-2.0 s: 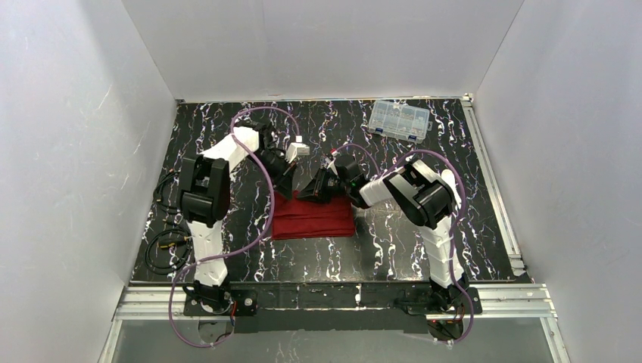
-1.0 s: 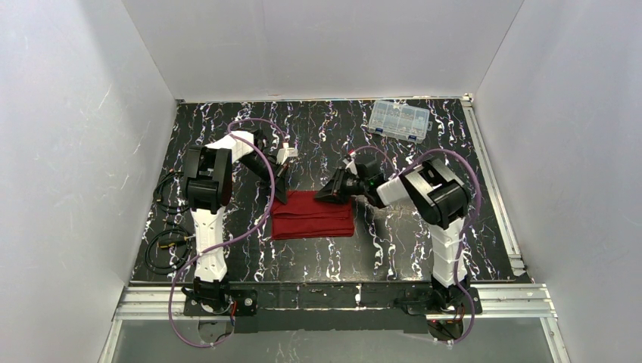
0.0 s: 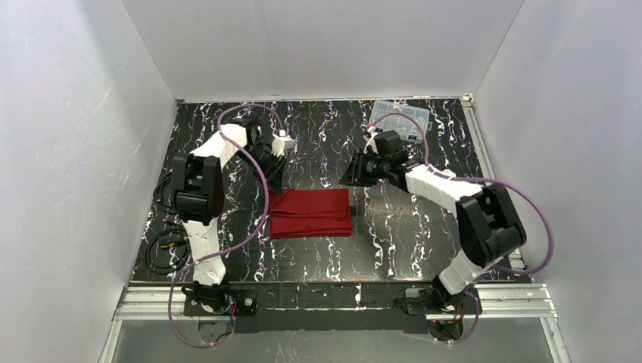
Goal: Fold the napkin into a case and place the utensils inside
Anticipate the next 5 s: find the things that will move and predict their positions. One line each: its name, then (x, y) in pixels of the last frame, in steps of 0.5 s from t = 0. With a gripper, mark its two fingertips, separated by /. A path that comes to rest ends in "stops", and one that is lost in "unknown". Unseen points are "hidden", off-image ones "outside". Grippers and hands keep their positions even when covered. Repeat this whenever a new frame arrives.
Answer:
left gripper: (277, 193)/(281, 192) (252, 185)/(273, 188) (244, 227)/(264, 226) (283, 222)/(288, 221) (277, 228)/(281, 227) (276, 229)/(280, 229) (276, 229)/(280, 229) (264, 229)/(275, 227) (258, 235)/(272, 231) (271, 231)/(279, 221) (274, 233)/(280, 225)
right gripper: (339, 180)/(344, 183) (320, 207)/(329, 219) (311, 201)/(320, 208) (306, 220)/(310, 222) (310, 233)/(314, 234) (317, 238)/(321, 240) (334, 241)/(339, 243) (315, 214)/(320, 216) (299, 201)/(304, 203) (290, 201)/(295, 203) (291, 205)/(296, 207)

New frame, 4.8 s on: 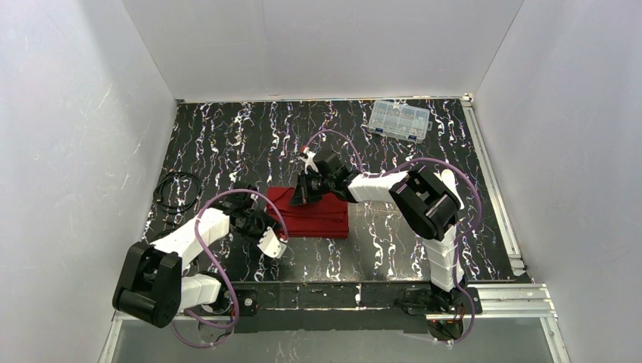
left gripper: (273, 233)/(280, 225) (276, 233)/(282, 225) (282, 228)/(287, 222) (287, 224)/(291, 220) (287, 222)/(291, 218) (287, 220)/(291, 216) (287, 220)/(291, 216) (287, 220)/(291, 216) (287, 220)/(291, 216) (287, 220)/(291, 216) (276, 219)/(285, 213)
right gripper: (290, 204)/(295, 206) (294, 210)/(299, 212) (296, 210)/(301, 212) (299, 210)/(304, 213) (307, 221)/(314, 230) (299, 241)/(308, 254) (293, 249)/(300, 264) (289, 252)/(295, 265) stops

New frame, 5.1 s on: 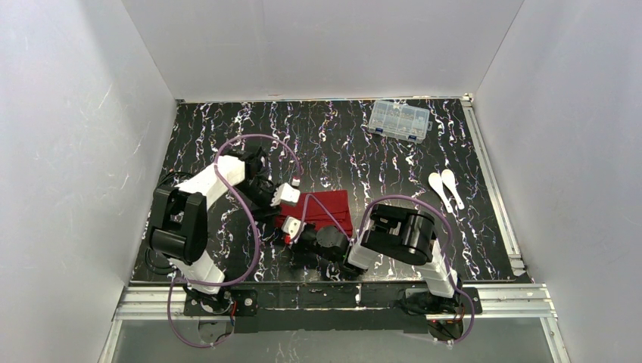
left gripper: (272, 219)/(283, 212) (260, 221)/(274, 210) (274, 222)/(282, 201) (282, 226)/(288, 208) (283, 227)/(289, 210) (280, 220)/(286, 206) (276, 214)/(282, 202) (276, 214)/(281, 205) (281, 214)/(286, 207) stops
right gripper: (288, 251)/(294, 264) (288, 249)/(294, 263) (290, 248)/(296, 262) (291, 247)/(297, 261) (291, 246)/(297, 260) (288, 239)/(294, 252) (284, 232)/(291, 243) (280, 219)/(286, 226) (281, 222)/(287, 228) stops

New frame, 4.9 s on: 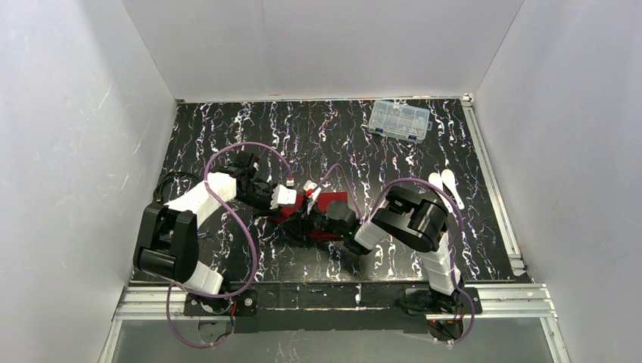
left gripper: (283, 212)/(287, 206) (282, 212)/(286, 206) (259, 208)/(278, 200) (269, 202)/(283, 195) (274, 200)/(287, 193) (276, 201)/(289, 194) (276, 202)/(291, 194) (275, 202)/(290, 194) (274, 202)/(290, 194) (273, 199)/(292, 189) (272, 193)/(295, 183)

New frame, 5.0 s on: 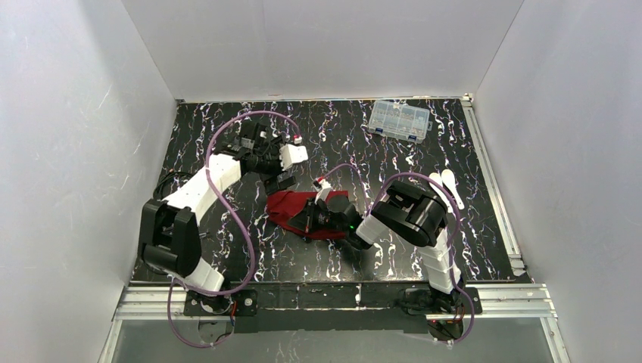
left gripper: (272, 193)/(295, 183) (273, 213)/(297, 201) (278, 212)/(302, 199) (276, 210)/(299, 199) (279, 208)/(298, 199) stops
right gripper: (288, 220)/(291, 224) (288, 220)/(291, 224) (288, 220)/(291, 224) (288, 220)/(291, 224) (290, 218)/(293, 222) (292, 216)/(295, 220) (294, 214)/(297, 218) (293, 212)/(296, 216) (291, 210)/(295, 214) stops

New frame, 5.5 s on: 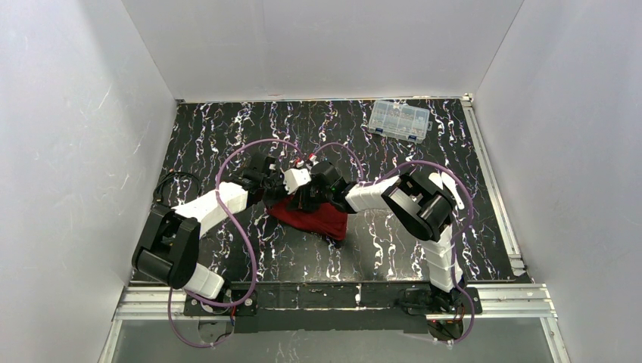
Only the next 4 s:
left gripper: (278, 202)/(293, 196) (278, 202)/(293, 196) (278, 203)/(293, 197) (280, 207)/(295, 201) (278, 207)/(293, 201) (283, 209)/(296, 204) (289, 211)/(299, 206) (294, 212)/(301, 207) (297, 213)/(303, 208)

